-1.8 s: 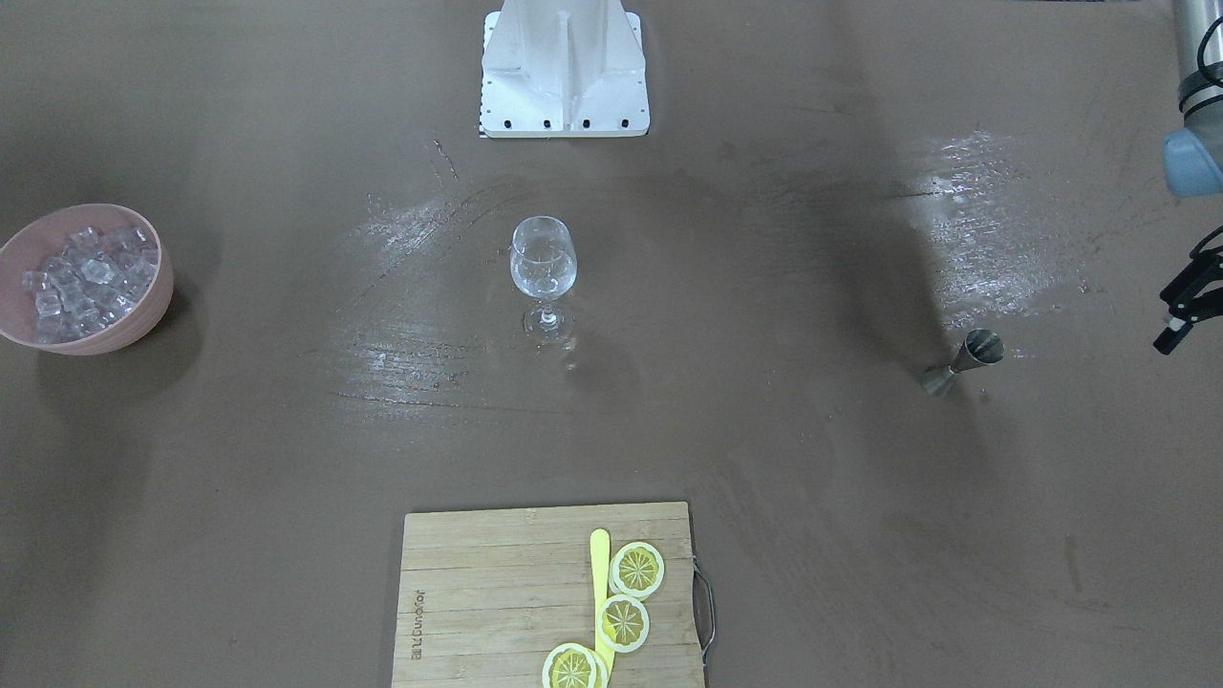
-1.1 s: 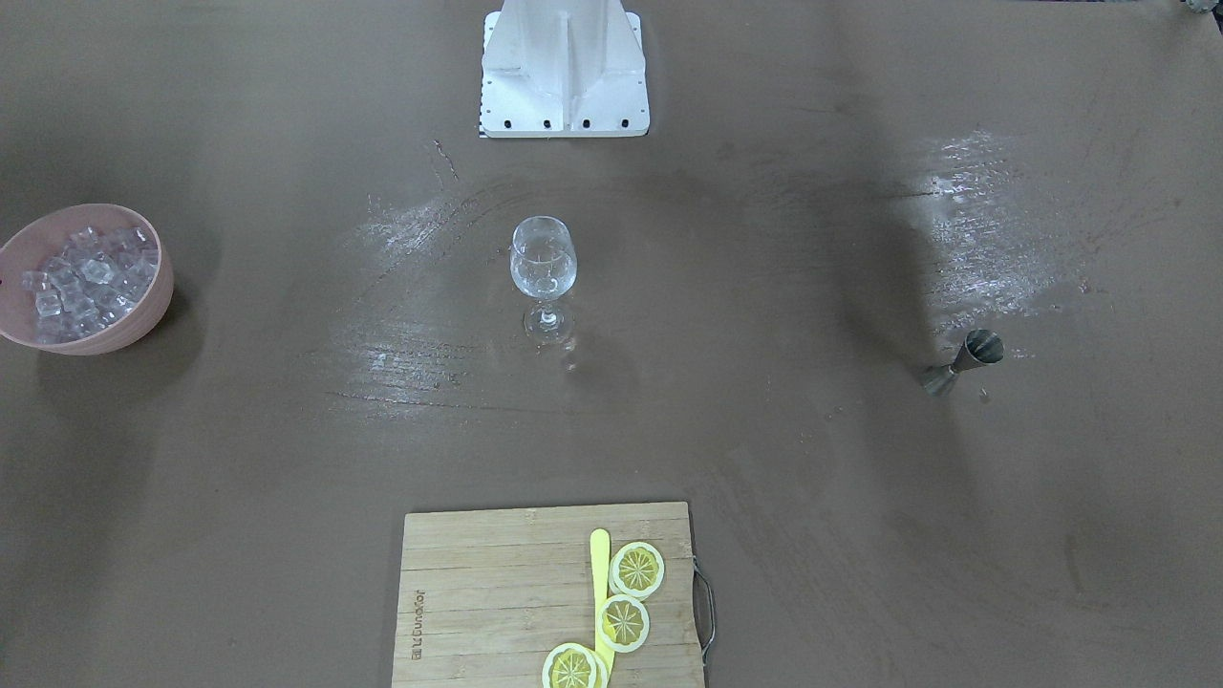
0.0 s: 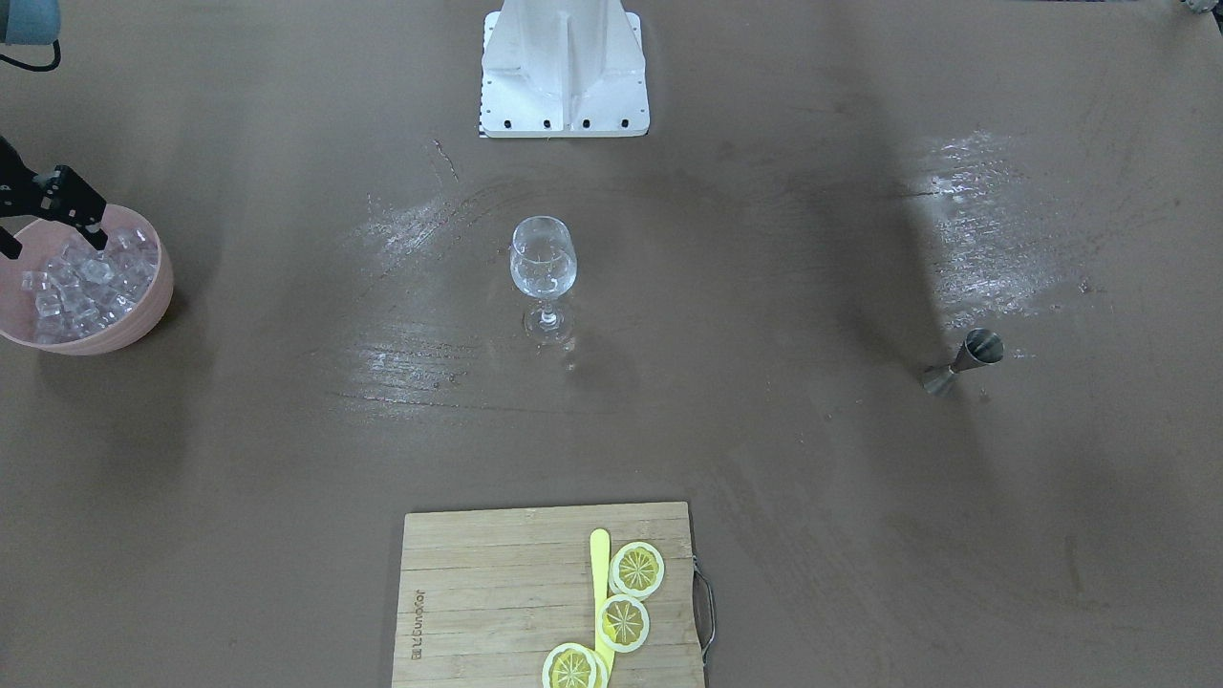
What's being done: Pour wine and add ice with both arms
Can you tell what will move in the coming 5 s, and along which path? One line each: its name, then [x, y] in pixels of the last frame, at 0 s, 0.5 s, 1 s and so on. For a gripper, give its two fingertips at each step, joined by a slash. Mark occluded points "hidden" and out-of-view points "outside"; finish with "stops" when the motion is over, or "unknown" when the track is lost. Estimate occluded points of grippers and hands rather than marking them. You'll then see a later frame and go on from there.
clear ice cube: [96, 271] [96, 271] [96, 271] [96, 271] [95, 271] [94, 271] [104, 264] [190, 269] [283, 274] [367, 267] [440, 245]
robot's right gripper: [102, 246]/[23, 255] [137, 254]/[61, 263] [133, 270]/[63, 277] [124, 271]/[64, 277] [122, 273]/[63, 278] [113, 277]/[80, 280] [120, 270]/[96, 273] [163, 282]/[138, 287] [270, 295]/[244, 301] [406, 262]/[380, 265] [490, 225]/[465, 225]

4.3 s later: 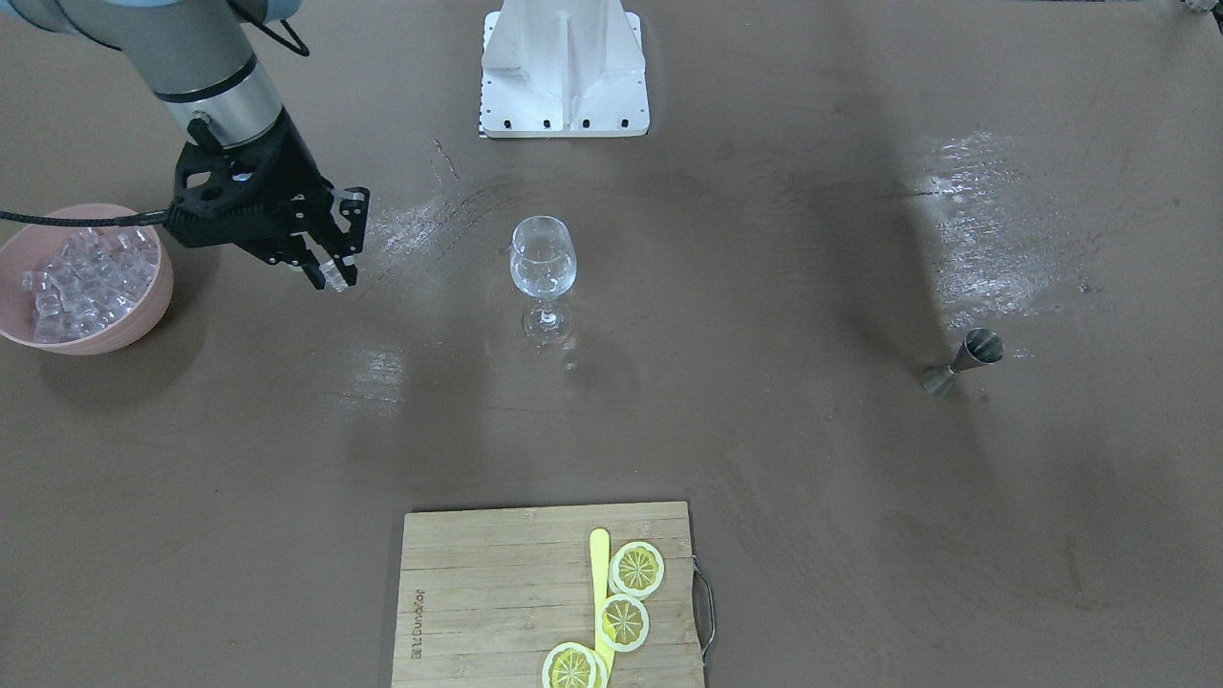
clear ice cube: [334, 277] [408, 255] [481, 233] [537, 216] [539, 219] [540, 246] [541, 263] stops
robot's right gripper: [351, 280]/[325, 284] [459, 236]/[433, 237] [530, 224]/[505, 224] [555, 222]/[531, 222] [555, 223]/[531, 223] [552, 227]/[528, 228] [570, 228]/[505, 228] [577, 224]/[495, 224] [565, 227]/[482, 229] [467, 265]/[378, 268] [249, 289]/[149, 299]

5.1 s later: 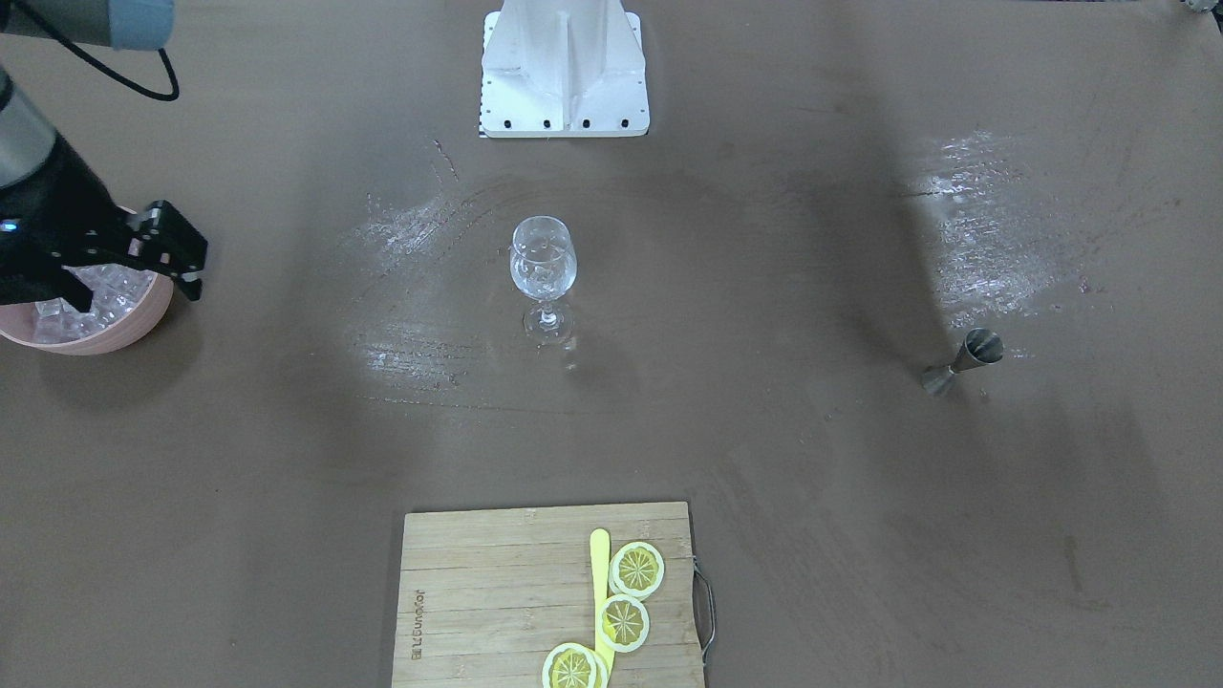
robot's right gripper: [197, 290]/[96, 301] outside outside outside outside outside outside outside outside stops

